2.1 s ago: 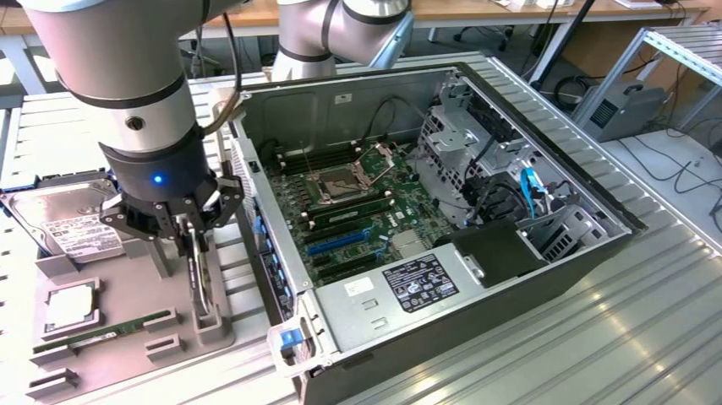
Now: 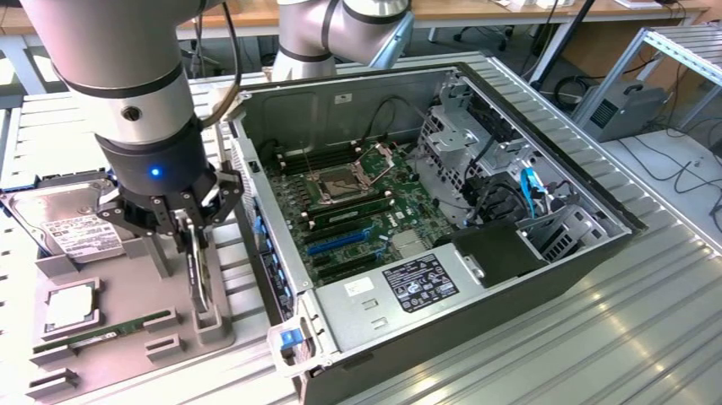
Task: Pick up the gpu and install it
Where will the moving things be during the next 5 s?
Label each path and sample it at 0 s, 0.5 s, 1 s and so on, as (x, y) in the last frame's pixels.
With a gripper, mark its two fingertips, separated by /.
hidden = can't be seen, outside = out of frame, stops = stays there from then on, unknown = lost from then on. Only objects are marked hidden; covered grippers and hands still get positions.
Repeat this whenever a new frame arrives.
graphics card: (197, 264) (197, 264) (197, 263) (196, 262) (196, 261) (195, 260) (195, 260) (195, 259) (194, 256) (192, 251) (191, 246)
gripper: (202, 243)/(186, 246) (201, 242)/(186, 245) (201, 241)/(185, 244) (201, 240)/(185, 243) (201, 239)/(185, 243) (201, 238)/(185, 242) (200, 237)/(184, 241) (200, 236)/(184, 240) (199, 233)/(182, 236) (197, 228)/(181, 232) (195, 221)/(178, 225)

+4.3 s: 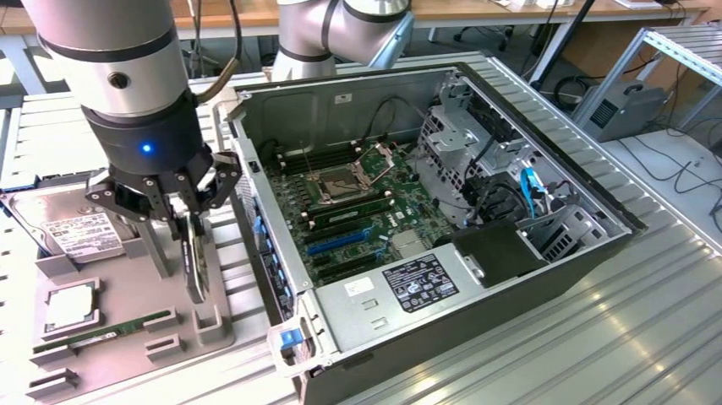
graphics card: (193, 253) (191, 248) (190, 245) (190, 242) stops
gripper: (198, 230)/(182, 234) (196, 223)/(179, 227) (195, 219)/(177, 222) stops

